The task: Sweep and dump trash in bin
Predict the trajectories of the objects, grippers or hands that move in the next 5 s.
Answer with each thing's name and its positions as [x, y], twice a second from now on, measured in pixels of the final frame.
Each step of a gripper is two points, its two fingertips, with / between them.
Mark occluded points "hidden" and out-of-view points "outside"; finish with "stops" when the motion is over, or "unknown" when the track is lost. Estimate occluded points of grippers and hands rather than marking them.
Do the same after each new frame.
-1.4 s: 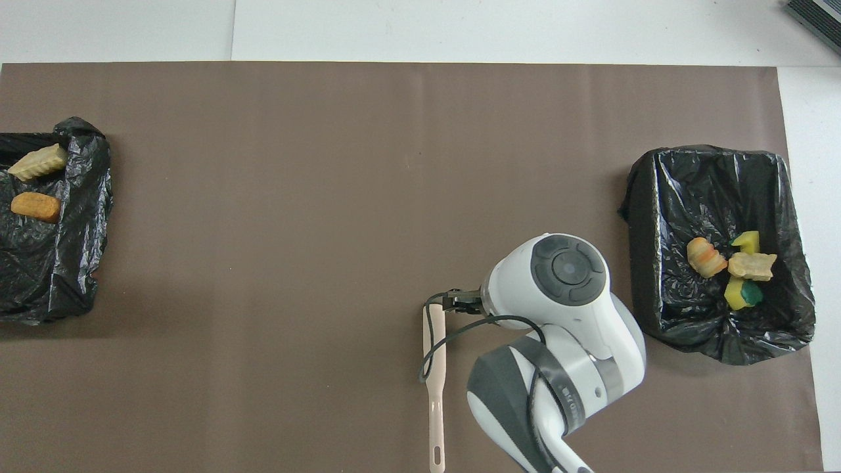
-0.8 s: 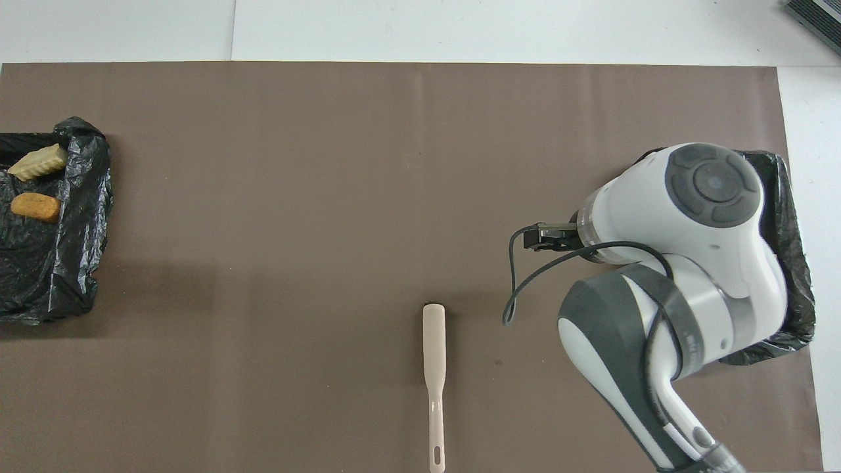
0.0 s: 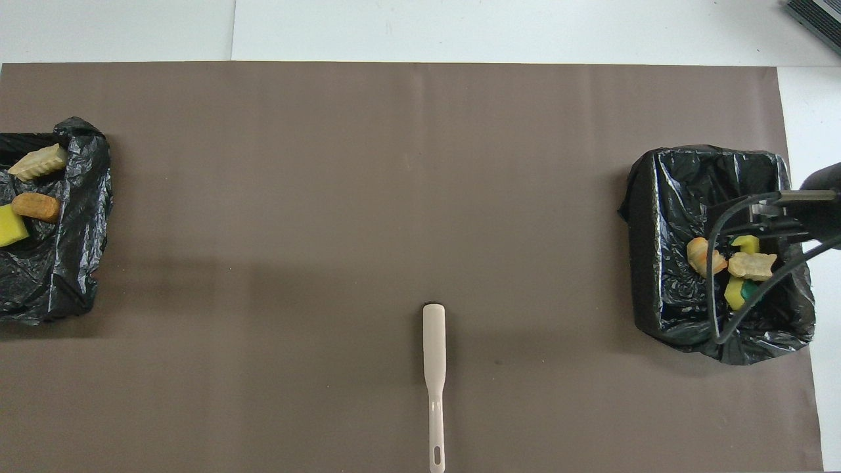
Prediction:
beige dustpan: hidden [127, 167] [290, 183] [395, 183] [425, 173] [420, 174] stops
robot's left gripper: outside [34, 182]/[29, 160] [259, 218]/[247, 205] [377, 229]/[361, 223] [431, 215]/[414, 214] [430, 216]/[414, 216] [435, 207]/[393, 209] [373, 180]/[321, 175] [241, 166]/[180, 154] [120, 202]/[46, 185] [94, 233]/[15, 214]
robot's right gripper: [784, 233]/[708, 230] [814, 230]/[737, 227] [813, 230]/[736, 227] [814, 230]/[737, 227] [831, 231]/[754, 226] stops

